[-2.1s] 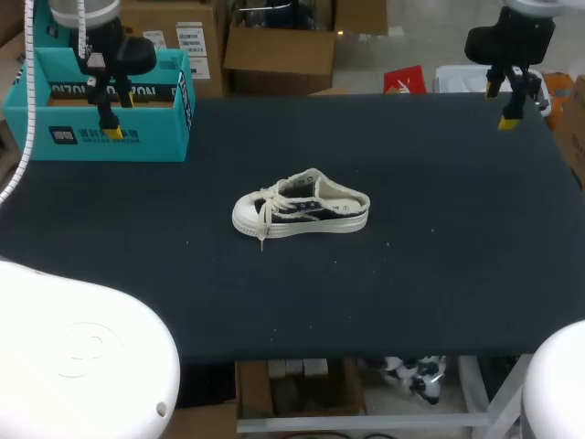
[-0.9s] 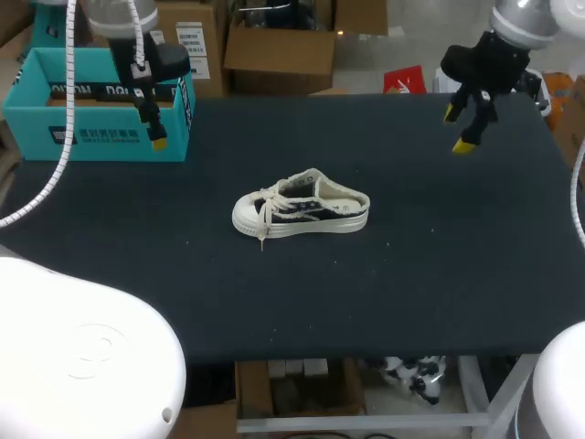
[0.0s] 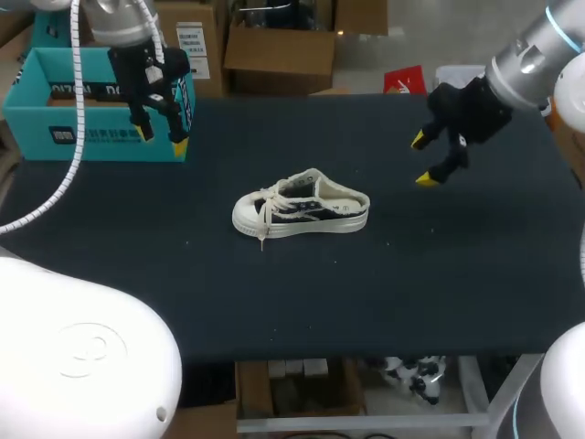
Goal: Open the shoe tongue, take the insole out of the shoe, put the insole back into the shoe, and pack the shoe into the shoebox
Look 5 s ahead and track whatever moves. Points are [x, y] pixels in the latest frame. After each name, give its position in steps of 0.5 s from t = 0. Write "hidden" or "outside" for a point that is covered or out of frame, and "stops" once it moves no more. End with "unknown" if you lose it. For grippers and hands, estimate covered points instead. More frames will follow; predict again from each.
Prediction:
robot's left gripper: [164, 138] [211, 157] [243, 162] [253, 165] [265, 167] [269, 168] [274, 167] [286, 173] [300, 176] [303, 183] [304, 179]
robot's right gripper: [423, 160] [399, 186] [371, 202] [363, 207] [358, 208] [351, 210] [350, 212] stops

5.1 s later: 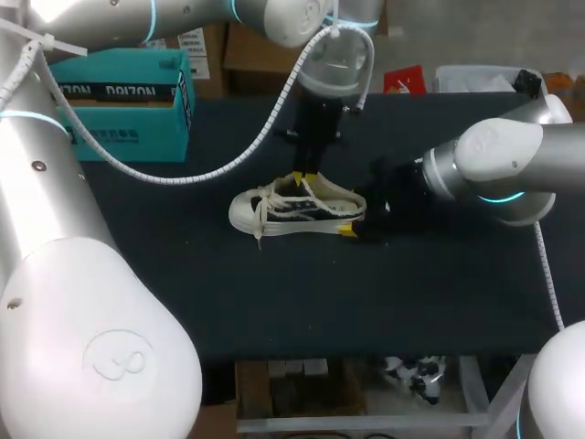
robot's left gripper: [301, 176] [259, 178] [248, 182] [262, 151] [276, 141] [284, 151] [297, 177] [305, 203] [306, 218] [305, 217] [304, 212]

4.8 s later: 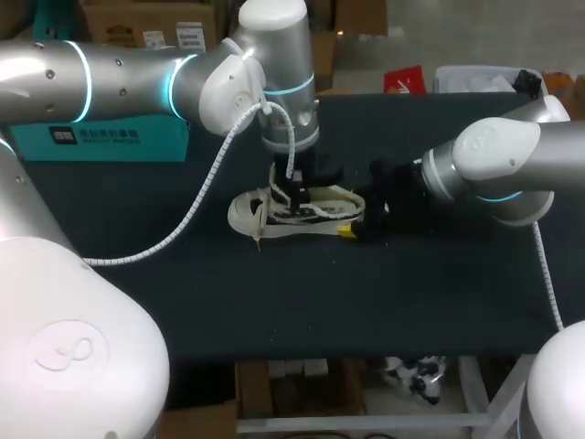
blue and white insole: [300, 211] [300, 209] [301, 207] [305, 204] [310, 200] [314, 197] [314, 196] [315, 195] [316, 193] [319, 187] [330, 170]
robot's left gripper: [304, 215] [304, 207] [305, 202] [318, 198] [321, 187] [318, 177] [317, 176] [322, 181] [334, 181] [338, 173] [341, 155]

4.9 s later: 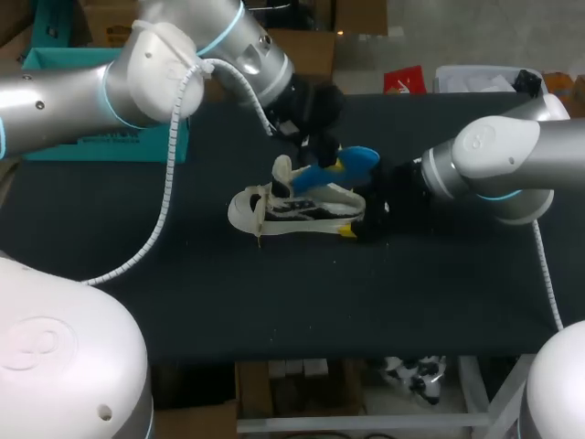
black and white canvas shoe: [296, 205] [296, 205] [296, 205] [296, 205] [296, 205] [296, 205] [298, 202] [299, 199] [304, 204] [309, 211] [321, 216]
blue and white insole: [327, 177] [340, 146] [302, 134] [263, 121] [204, 136] [181, 156] [190, 151] [198, 146] [221, 130] [248, 112] [260, 110]
robot's left gripper: [340, 159] [345, 125] [324, 98] [261, 97] [204, 112] [183, 133] [180, 137] [192, 127] [229, 98] [251, 87] [261, 86]
robot's right gripper: [347, 214] [370, 209] [368, 174] [339, 156] [319, 162] [313, 174] [311, 176] [312, 172] [316, 174] [322, 189] [335, 194]

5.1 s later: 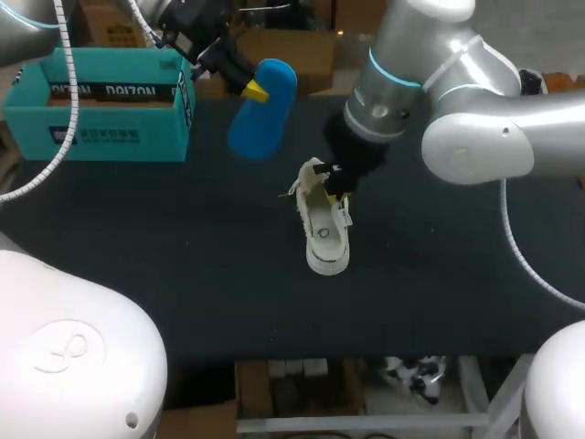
blue and white insole: [261, 111] [268, 107] [263, 118] [271, 154] [287, 170] [294, 176] [299, 166] [305, 158] [310, 155] stops
robot's left gripper: [263, 88] [268, 80] [263, 84] [267, 127] [280, 140] [285, 144] [287, 135] [299, 127] stops
robot's right gripper: [338, 195] [353, 194] [351, 193] [380, 195] [384, 202] [387, 205] [375, 207] [376, 209] [370, 216] stops

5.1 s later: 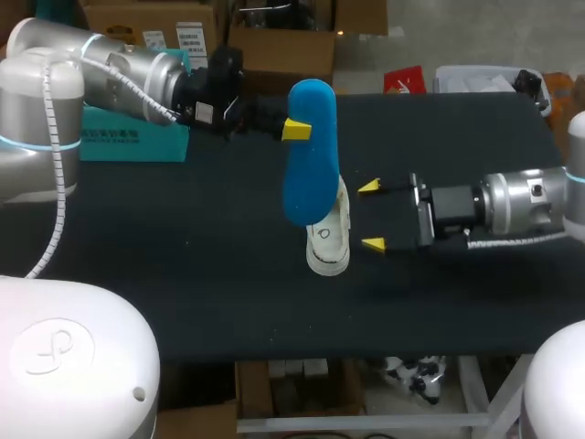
blue and white insole: [311, 155] [317, 166] [326, 178] [336, 182] [340, 185] [341, 191] [340, 208] [336, 215] [340, 219] stops
robot's left gripper: [302, 124] [304, 132] [314, 161] [327, 166] [328, 166] [321, 174] [290, 169] stops
robot's right gripper: [367, 219] [363, 216] [354, 215] [349, 216] [349, 213] [353, 217] [352, 227] [344, 234] [348, 238] stops

